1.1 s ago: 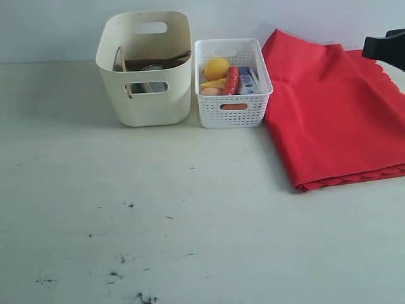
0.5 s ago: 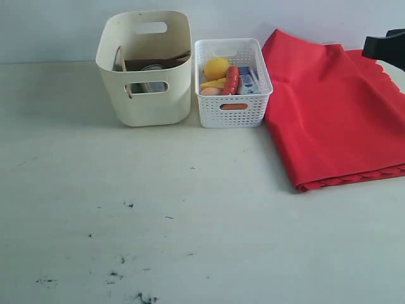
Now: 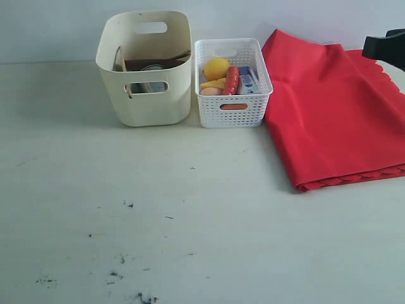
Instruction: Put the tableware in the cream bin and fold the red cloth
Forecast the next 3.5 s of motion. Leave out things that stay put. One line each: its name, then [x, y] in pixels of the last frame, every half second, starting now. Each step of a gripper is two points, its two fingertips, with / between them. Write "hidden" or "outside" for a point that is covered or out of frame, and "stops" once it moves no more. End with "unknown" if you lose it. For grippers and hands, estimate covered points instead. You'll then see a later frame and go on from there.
robot's right gripper: [386, 37]/[387, 37] [401, 72]/[401, 72] outside outside stops

